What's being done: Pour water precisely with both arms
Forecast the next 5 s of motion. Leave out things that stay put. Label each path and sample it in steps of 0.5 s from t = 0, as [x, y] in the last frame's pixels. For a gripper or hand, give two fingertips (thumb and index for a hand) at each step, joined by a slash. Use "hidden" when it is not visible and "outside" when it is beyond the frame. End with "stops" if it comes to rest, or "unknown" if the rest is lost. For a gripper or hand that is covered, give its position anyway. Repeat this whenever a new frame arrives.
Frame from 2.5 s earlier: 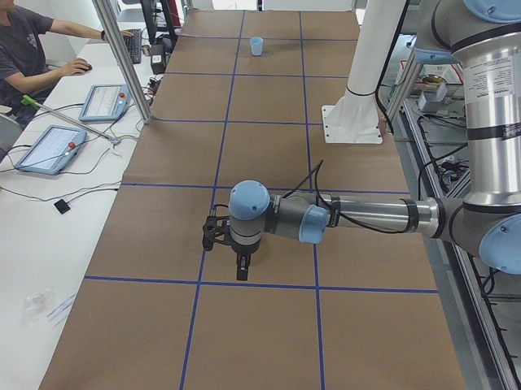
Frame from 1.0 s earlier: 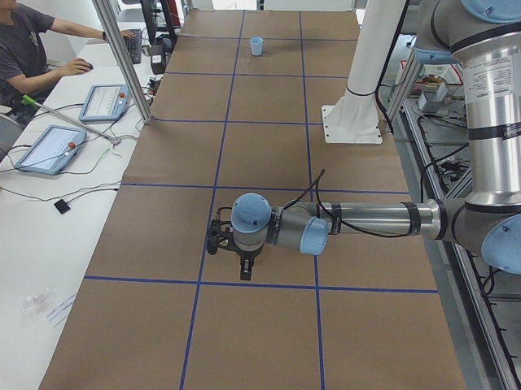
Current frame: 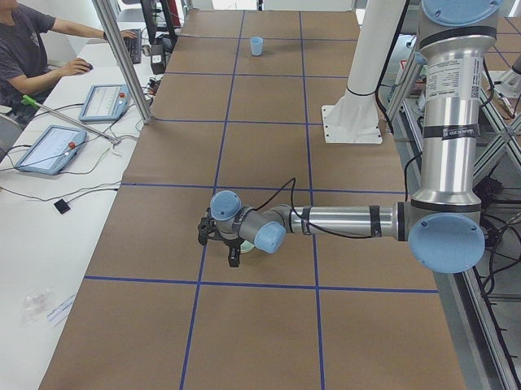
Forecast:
pale green bowl: [243, 241] hidden hidden hidden hidden [254, 115] stops
hand on the right: [126, 37]/[135, 36] [126, 37]/[135, 36] [126, 37]/[135, 36] [124, 38]/[132, 37] [120, 40]/[127, 38] [114, 44]/[120, 41] [67, 69]/[74, 68] [63, 73]/[67, 73] [60, 76]/[63, 78] stops
robot's left gripper: [237, 262]/[240, 239] [243, 261]/[246, 244] [245, 244]/[245, 242] [237, 176]/[237, 175] [253, 128]/[253, 128] [257, 124]/[257, 124] [257, 125]/[257, 125] [257, 126]/[257, 125] [257, 127]/[257, 126] [255, 122]/[253, 109] [256, 117]/[253, 102]
robot's right gripper: [262, 12]/[260, 6] [262, 13]/[260, 7] [262, 13]/[260, 8] [262, 14]/[259, 8] [262, 14]/[259, 9] [262, 15]/[260, 9] [261, 17]/[258, 11] [260, 17]/[257, 12] [260, 17]/[257, 12] [258, 19]/[254, 13] [264, 30]/[256, 26]

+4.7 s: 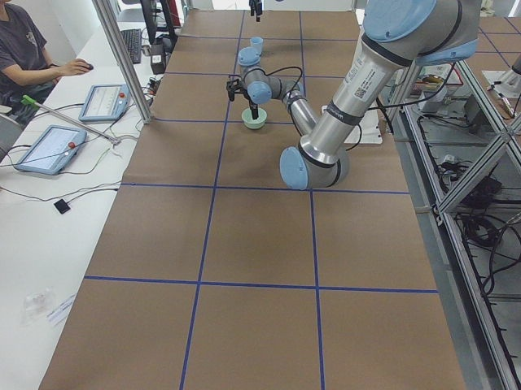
light blue cup: [256, 46] [256, 46] [256, 46] [256, 46] [256, 46] [256, 46] [256, 46] [253, 47] [249, 50] [245, 61] [244, 71]
hand on the left: [85, 63]/[93, 67] [85, 63]/[93, 67] [78, 69]/[85, 73] [68, 77]/[71, 82] [59, 85]/[60, 90] outside outside outside outside outside outside
robot's left gripper: [255, 119]/[252, 104] [256, 117]/[253, 102] [255, 117]/[253, 102] [255, 117]/[253, 102] [255, 118]/[253, 102] [255, 118]/[252, 102] [255, 118]/[252, 103] [255, 118]/[252, 103] [247, 121]/[244, 106] [236, 141]/[236, 125] [234, 149]/[234, 132]
robot's right gripper: [259, 22]/[254, 17] [268, 33]/[259, 28] [270, 31]/[262, 25] [272, 33]/[265, 28] [270, 41]/[264, 36] [267, 47]/[260, 42] [262, 51]/[256, 45] [258, 52]/[253, 47] [248, 53]/[243, 49] [243, 62]/[238, 55] [252, 83]/[247, 75]

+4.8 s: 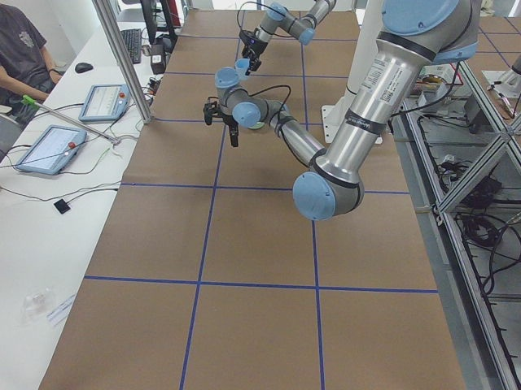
light blue cup: [243, 68] [245, 76] [248, 84] [251, 92] [252, 93] [252, 94] [254, 96] [254, 96] [253, 94] [252, 90] [252, 84]
robot's left gripper: [236, 146]/[235, 129] [232, 152]/[232, 135] [230, 153]/[230, 137] [230, 153]/[230, 137] [230, 154]/[231, 137] [232, 158]/[232, 141] [234, 164]/[233, 147] [235, 165]/[235, 149] [237, 168]/[236, 151] [235, 169]/[234, 152] [231, 166]/[230, 148]
robot's right gripper: [248, 75]/[243, 67] [258, 95]/[253, 86] [259, 102]/[253, 92] [258, 99]/[249, 89] [258, 98]/[249, 89] [259, 96]/[249, 87] [259, 99]/[249, 91] [260, 98]/[251, 91] [258, 96]/[249, 90] [257, 94]/[248, 88] [258, 92]/[249, 84]

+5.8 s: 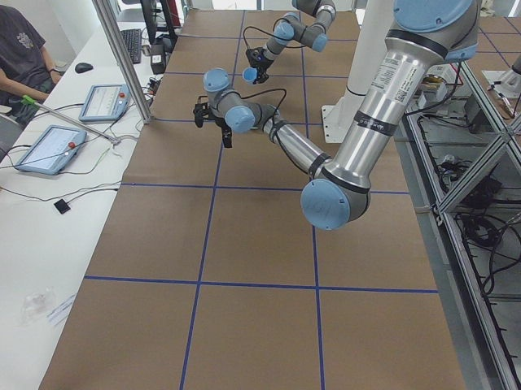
light blue cup: [251, 76] [255, 61] [259, 47] [261, 41] [261, 44] [261, 46] stops
robot's left gripper: [229, 147]/[229, 129] [232, 140]/[232, 122] [234, 140]/[233, 121] [234, 140]/[234, 121] [234, 140]/[234, 121] [234, 139]/[234, 121] [234, 140]/[234, 121] [234, 140]/[234, 121] [234, 140]/[233, 121] [233, 141]/[233, 122] [239, 137]/[238, 120]
robot's right gripper: [256, 84]/[251, 73] [252, 65]/[248, 56] [260, 49]/[258, 43] [265, 46]/[264, 40] [262, 48]/[263, 44] [263, 50]/[263, 45] [264, 51]/[264, 46] [264, 52]/[265, 45] [266, 49]/[266, 42] [267, 43]/[267, 37] [266, 33]/[266, 28]

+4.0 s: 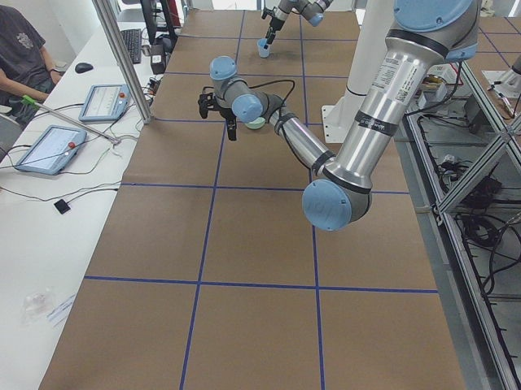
pale green bowl: [254, 119] [254, 119] [254, 119] [254, 119] [254, 119] [251, 120] [249, 121] [247, 137] [247, 175] [245, 204] [248, 213]
robot's left gripper: [234, 140]/[233, 121] [233, 141]/[233, 122] [238, 137]/[237, 120] [245, 128]/[244, 113] [250, 131]/[250, 117] [253, 131]/[252, 120] [253, 124]/[253, 124] [247, 142]/[247, 142] [245, 185]/[246, 184] [239, 218]/[239, 217] [239, 230]/[240, 229]
robot's right gripper: [266, 49]/[266, 42] [267, 44]/[267, 37] [266, 34]/[266, 28] [261, 23]/[260, 17] [256, 13]/[253, 7] [253, 10]/[250, 3] stops

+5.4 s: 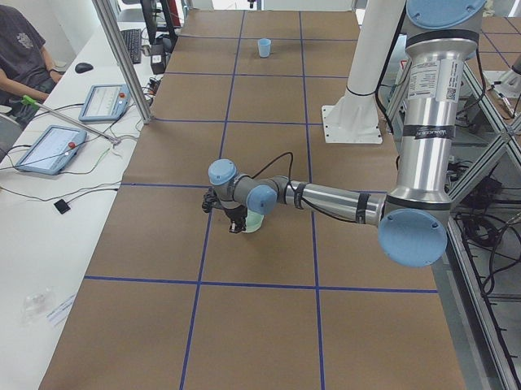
robot's left gripper: [243, 229]/[244, 229] [248, 234]/[248, 234] [242, 241]/[248, 226] [220, 251]/[228, 227] [218, 270]/[224, 242] [222, 279]/[227, 249] [221, 278]/[225, 248] [218, 273]/[222, 243] [219, 272]/[224, 243] [229, 283]/[233, 253] [235, 284]/[236, 254]
robot's right gripper: [252, 9]/[250, 3] [252, 9]/[250, 3] [252, 9]/[250, 3] [254, 11]/[253, 5] [260, 13]/[260, 7] stops

